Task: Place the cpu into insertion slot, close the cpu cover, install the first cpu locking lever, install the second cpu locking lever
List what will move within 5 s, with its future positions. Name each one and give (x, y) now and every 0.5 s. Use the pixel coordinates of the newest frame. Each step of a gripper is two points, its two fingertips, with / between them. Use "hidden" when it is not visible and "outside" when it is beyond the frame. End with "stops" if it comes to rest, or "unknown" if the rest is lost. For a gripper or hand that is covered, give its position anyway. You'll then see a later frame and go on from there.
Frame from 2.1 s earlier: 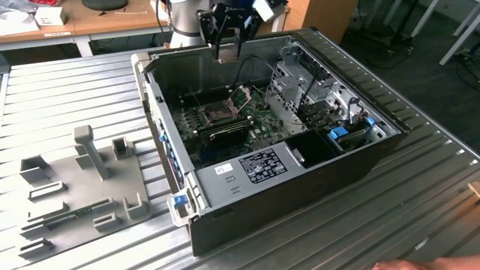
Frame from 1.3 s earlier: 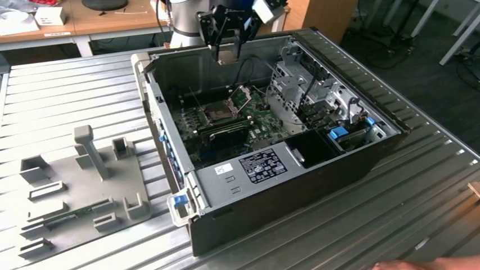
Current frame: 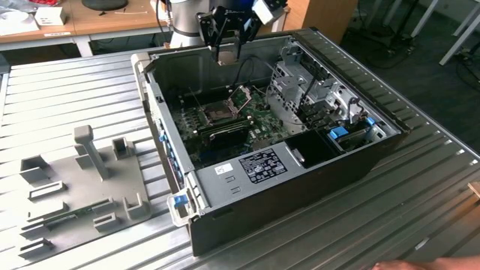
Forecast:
silver cpu chip: (227, 58) (227, 59) (227, 60) (227, 60) (227, 60) (227, 61) (227, 63) (227, 66) (226, 69) (226, 72) (226, 73)
gripper: (234, 58)/(216, 61) (234, 59)/(216, 61) (234, 60)/(216, 63) (234, 60)/(216, 63) (234, 60)/(216, 63) (234, 61)/(216, 64) (233, 62)/(216, 65) (233, 66)/(216, 69) (233, 68)/(216, 71) (233, 71)/(216, 74) (232, 73)/(216, 76)

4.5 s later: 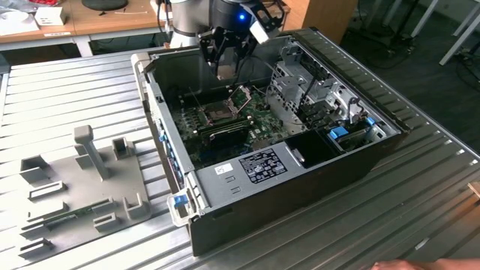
silver cpu chip: (226, 72) (226, 73) (226, 74) (226, 75) (226, 76) (226, 76) (226, 78) (225, 79) (225, 80) (225, 81) (224, 84)
gripper: (233, 71)/(216, 74) (232, 73)/(216, 76) (232, 73)/(216, 76) (232, 74)/(216, 77) (232, 75)/(216, 78) (232, 76)/(216, 79) (232, 76)/(216, 79) (232, 77)/(216, 80) (232, 78)/(216, 81) stops

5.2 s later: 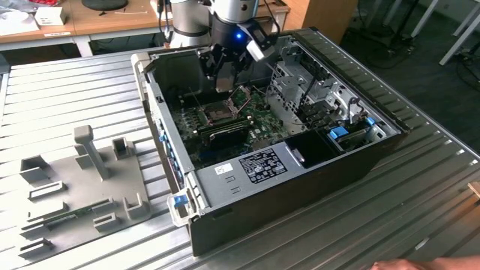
gripper: (231, 83)/(215, 86) (230, 85)/(215, 88) (230, 87)/(214, 91) (230, 89)/(214, 92) (230, 90)/(214, 93) (230, 90)/(214, 93) (230, 90)/(214, 93) (231, 91)/(214, 93) stops

